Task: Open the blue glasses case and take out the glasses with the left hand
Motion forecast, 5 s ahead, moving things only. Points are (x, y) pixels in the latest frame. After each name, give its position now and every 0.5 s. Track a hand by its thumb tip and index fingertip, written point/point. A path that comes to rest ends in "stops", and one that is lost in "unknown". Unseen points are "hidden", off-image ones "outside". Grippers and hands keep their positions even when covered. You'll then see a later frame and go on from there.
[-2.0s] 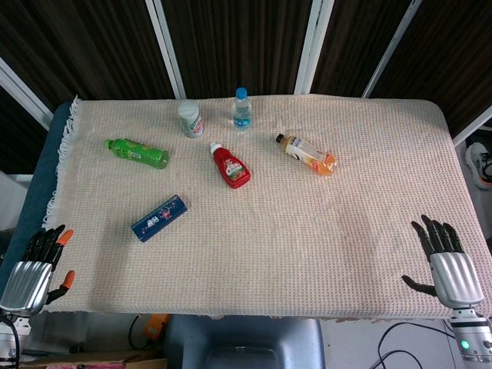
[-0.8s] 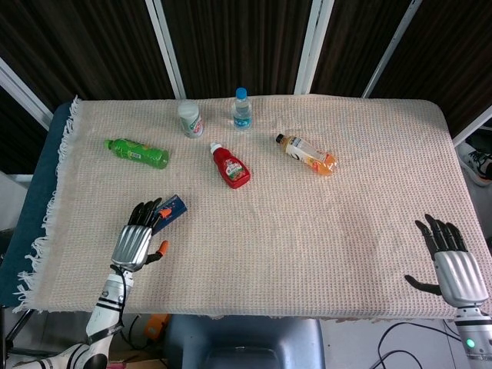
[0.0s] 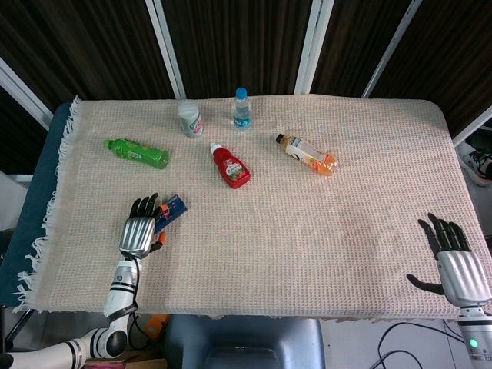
blue glasses case: (159, 218) (157, 216) (156, 215) (156, 215) (155, 216) (150, 217) (151, 210) (151, 210) (151, 210) (148, 219) (150, 238)
wire-framed glasses: hidden hidden hidden hidden hidden (151, 220) (151, 220) (151, 220) (151, 220) (152, 227) (159, 239)
left robot hand: (164, 234)/(166, 207) (153, 228)/(152, 202) (153, 226)/(155, 204) (152, 226)/(155, 208) (150, 222)/(153, 210) (142, 208)/(144, 202) (138, 204)/(136, 177) (129, 216)/(138, 207) (122, 226)/(131, 219) (126, 242)/(136, 236) (149, 265)/(161, 259)
right robot hand: (407, 275)/(419, 220) (407, 276)/(418, 221) (406, 277)/(417, 221) (406, 277)/(417, 221) (407, 277)/(418, 221) (407, 276)/(420, 221) (407, 277)/(419, 221) (402, 281)/(412, 225) stops

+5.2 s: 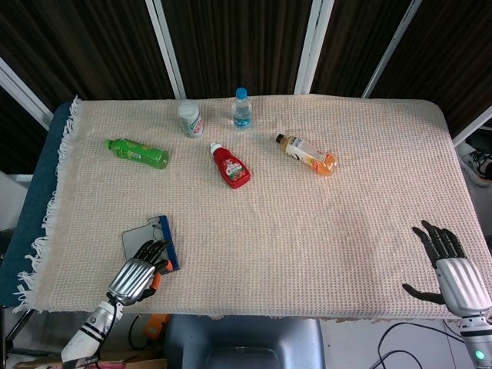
blue glasses case: (151, 246) (147, 268) (148, 271) (148, 271) (149, 273) stops
wire-framed glasses: (161, 244) (155, 258) (154, 262) (154, 262) (152, 263) stops
left robot hand: (158, 274)/(171, 268) (173, 269)/(186, 260) (171, 248)/(184, 239) (149, 230)/(159, 230) (136, 235)/(143, 238) (135, 242)/(143, 238) (147, 250)/(155, 234) (151, 258)/(159, 242) (151, 260)/(158, 247) stops

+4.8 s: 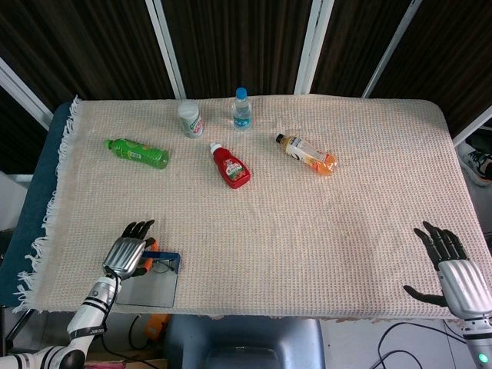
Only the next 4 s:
blue glasses case: (149, 278) (147, 274) (154, 253) (155, 235) (151, 228) (149, 216) stops
wire-framed glasses: (150, 266) (148, 261) (155, 241) (154, 227) (148, 236) (146, 248) stops
left robot hand: (151, 259)/(156, 250) (149, 255)/(155, 246) (154, 235)/(159, 226) (152, 219)/(156, 209) (149, 212)/(151, 202) (145, 200)/(148, 191) (149, 198)/(151, 183) (147, 212)/(147, 176) (85, 271)/(85, 231)
right robot hand: (404, 287)/(414, 229) (404, 287)/(414, 229) (404, 287)/(415, 228) (406, 286)/(417, 228) (407, 286)/(419, 228) (409, 286)/(421, 228) (413, 283)/(427, 224) (404, 287)/(414, 229) (391, 291)/(394, 235)

